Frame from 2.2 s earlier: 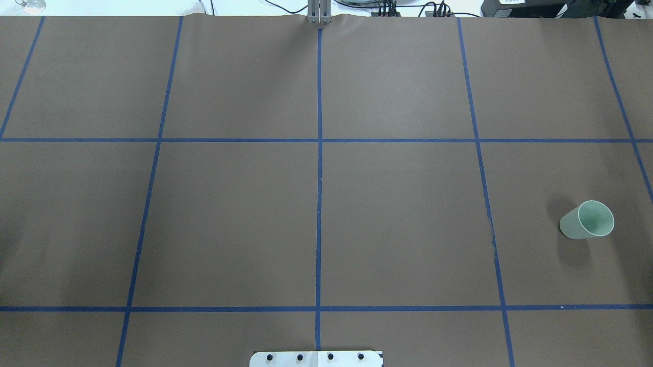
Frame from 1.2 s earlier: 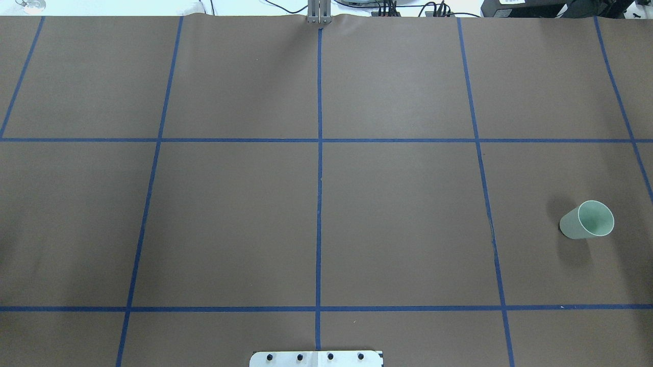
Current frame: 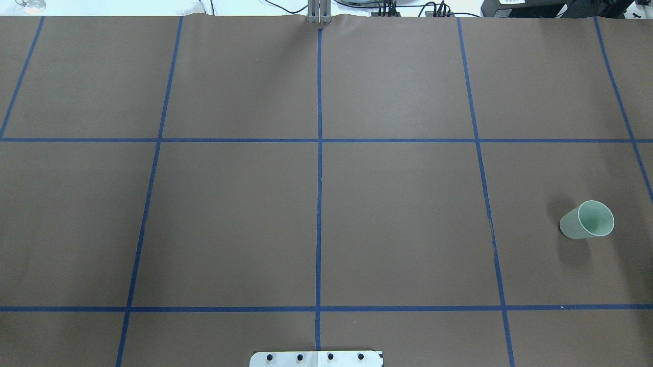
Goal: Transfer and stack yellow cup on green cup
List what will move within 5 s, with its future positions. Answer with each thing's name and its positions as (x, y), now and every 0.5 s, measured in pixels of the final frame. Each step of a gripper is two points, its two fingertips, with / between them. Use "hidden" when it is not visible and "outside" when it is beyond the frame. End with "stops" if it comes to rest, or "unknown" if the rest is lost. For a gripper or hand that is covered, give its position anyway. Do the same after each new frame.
yellow cup: hidden hidden hidden hidden hidden hidden (12, 76) (66, 104) (194, 163) (267, 175) (305, 156)
robot's left gripper: outside outside outside outside outside outside outside/(2, 94) (79, 99)/(77, 130) (221, 168)/(217, 201) (291, 170)/(292, 204) (313, 149)/(318, 180)
robot's right gripper: outside outside outside outside outside outside outside (652, 120)/outside (584, 99)/(609, 100) (493, 84)/(522, 91) (388, 107)/(427, 115)

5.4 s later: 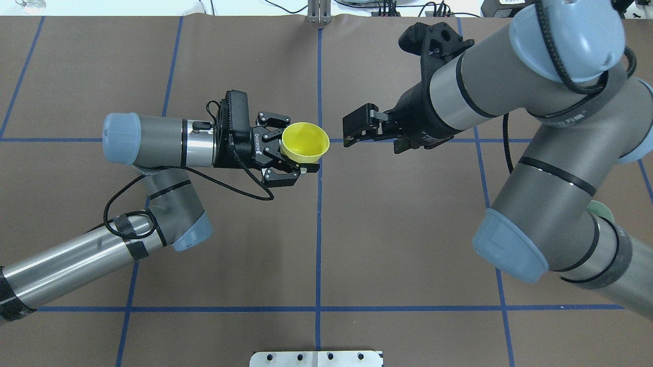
yellow cup: (304, 145) (303, 148) (300, 157) (301, 165) (304, 172) (307, 181) (307, 182) (307, 182) (307, 182) (305, 185) (309, 198)
robot's left gripper: (309, 141)/(315, 170) (310, 144)/(314, 174) (306, 151)/(309, 182) (310, 158)/(312, 192) (313, 164)/(314, 198) (317, 173)/(318, 207) (316, 174)/(317, 208) (316, 174)/(317, 208) (316, 175)/(317, 208) (315, 176)/(316, 209) (319, 185)/(319, 223)
robot's right gripper: (342, 144)/(388, 151) (315, 156)/(363, 162) (314, 152)/(362, 158) (308, 151)/(356, 157) (301, 157)/(348, 163) (300, 165)/(346, 170) (298, 166)/(345, 171) (297, 179)/(343, 182) (297, 189)/(339, 191) (309, 193)/(319, 194) (318, 195)/(325, 195)

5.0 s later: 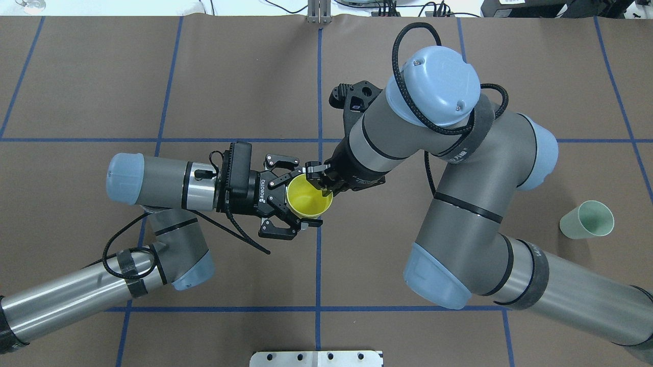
yellow cup: (309, 198) (320, 200) (331, 198) (340, 187) (350, 169) (399, 116) (455, 88) (501, 83) (532, 85) (568, 100) (602, 122)
robot's left gripper: (319, 185)/(319, 223) (319, 189)/(319, 234) (321, 186)/(321, 232) (319, 170)/(324, 215) (314, 157)/(321, 201) (310, 149)/(320, 190) (280, 110)/(298, 144) (221, 69)/(245, 96) (123, 40)/(150, 68) (3, 28)/(38, 51) outside
robot's right gripper: (317, 194)/(325, 195) (334, 191)/(337, 192) (344, 191)/(346, 191) (354, 186)/(356, 186) (371, 156)/(373, 156) (416, 111)/(418, 112) (473, 83)/(475, 83) (513, 79)/(515, 79) (545, 81)/(547, 81) (585, 97)/(587, 97) (629, 121)/(631, 121)

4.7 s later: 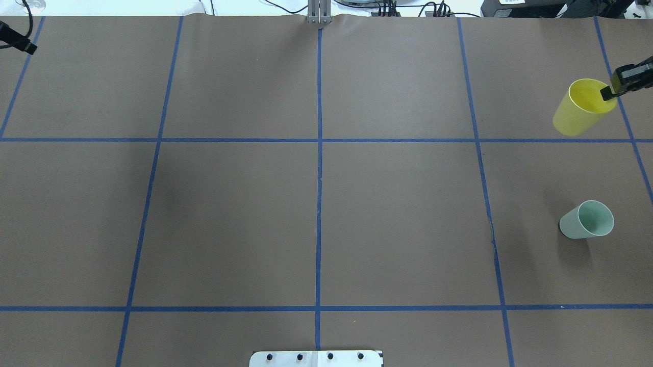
yellow cup: (584, 107) (618, 135) (638, 170) (629, 188) (623, 197) (620, 203) (617, 206) (610, 210) (596, 216) stops
robot's right gripper: (606, 106)/(607, 106) (642, 136)/(644, 135) outside (641, 183)/(642, 182) (629, 194)/(630, 194) (626, 198)/(628, 198) (623, 202)/(625, 201) (621, 203)/(622, 203) (614, 203)/(628, 200) (610, 193)/(643, 187) outside

